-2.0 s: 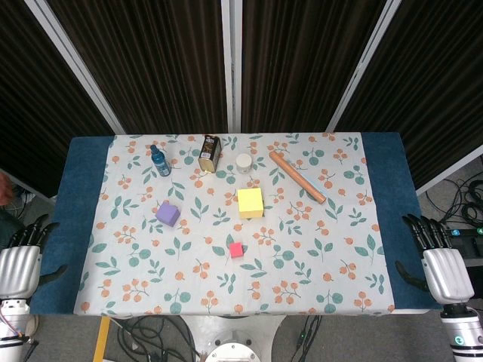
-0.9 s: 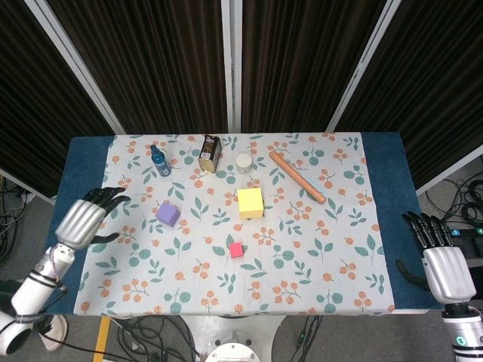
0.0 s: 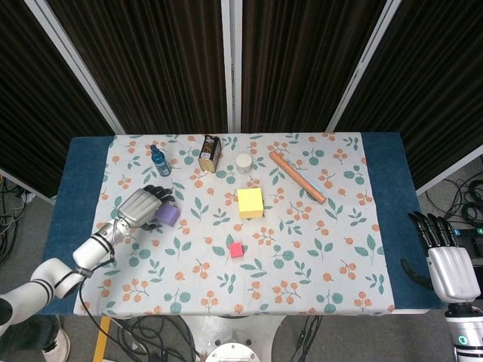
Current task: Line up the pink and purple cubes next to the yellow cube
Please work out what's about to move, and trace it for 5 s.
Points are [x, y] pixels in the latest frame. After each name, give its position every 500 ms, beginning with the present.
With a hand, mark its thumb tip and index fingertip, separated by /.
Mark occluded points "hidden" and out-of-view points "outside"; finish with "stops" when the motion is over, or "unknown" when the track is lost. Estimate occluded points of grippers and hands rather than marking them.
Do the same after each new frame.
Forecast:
purple cube: [168, 213] [167, 215] [183, 210] [199, 203] [219, 203] [224, 204] [226, 204] [226, 204] [226, 204] [230, 203] [232, 202]
left robot hand: [161, 225]/[174, 200] [160, 223]/[169, 204] [177, 219]/[182, 200] [194, 212]/[198, 191] [213, 211]/[216, 191] [219, 213]/[223, 191] [219, 215]/[226, 186] [211, 213]/[220, 179] [214, 205]/[225, 170] [221, 204]/[233, 170] [222, 204]/[234, 169]
right robot hand: [402, 259]/[408, 213] [401, 260]/[408, 214] [402, 262]/[409, 216] [410, 263]/[418, 218] [414, 262]/[423, 218] [417, 262]/[426, 217] [419, 263]/[429, 218] [419, 264]/[428, 218] [419, 263]/[428, 217] [421, 262]/[431, 216] [422, 262]/[432, 216]

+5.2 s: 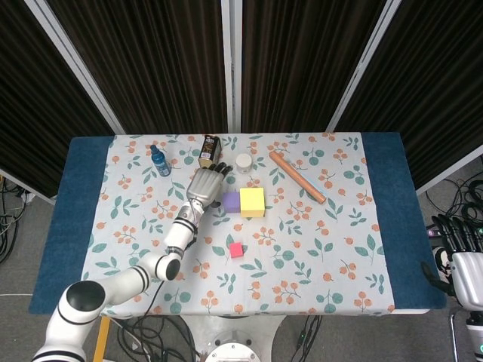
pink cube: [236, 250] [236, 250] [236, 250] [236, 250] [236, 250] [229, 244] [206, 217] [212, 213] stops
left robot hand: [220, 204]/[232, 168] [212, 222]/[229, 190] [214, 251]/[241, 228] [222, 257]/[250, 242] [228, 254]/[250, 244] [221, 250]/[237, 237] [202, 225]/[207, 209] [203, 212]/[205, 196] [203, 218]/[208, 195] [210, 221]/[215, 189] [216, 223]/[222, 182]
right robot hand: [422, 262]/[432, 216] [413, 264]/[421, 218] [411, 267]/[419, 222] [414, 268]/[423, 223] [415, 267]/[424, 222] [415, 267]/[425, 221] [413, 268]/[421, 222] [416, 268]/[425, 222] stops

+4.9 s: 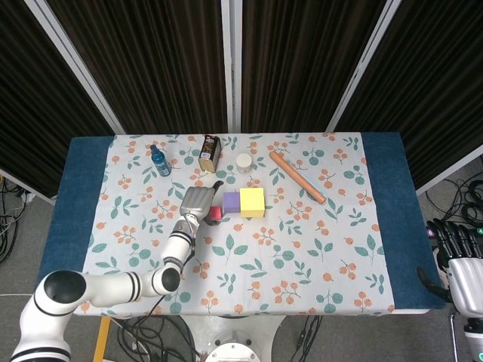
pink cube: [214, 213] [216, 212] [217, 208] [217, 206] [217, 205] stops
left robot hand: [217, 223]/[223, 183] [213, 220]/[222, 179] [214, 216]/[223, 174] [214, 213]/[223, 172] [216, 213]/[224, 172] [211, 213]/[220, 171] [203, 211]/[212, 171] [207, 207]/[214, 167] [214, 207]/[225, 167] [204, 206]/[211, 163] [152, 213]/[153, 168]

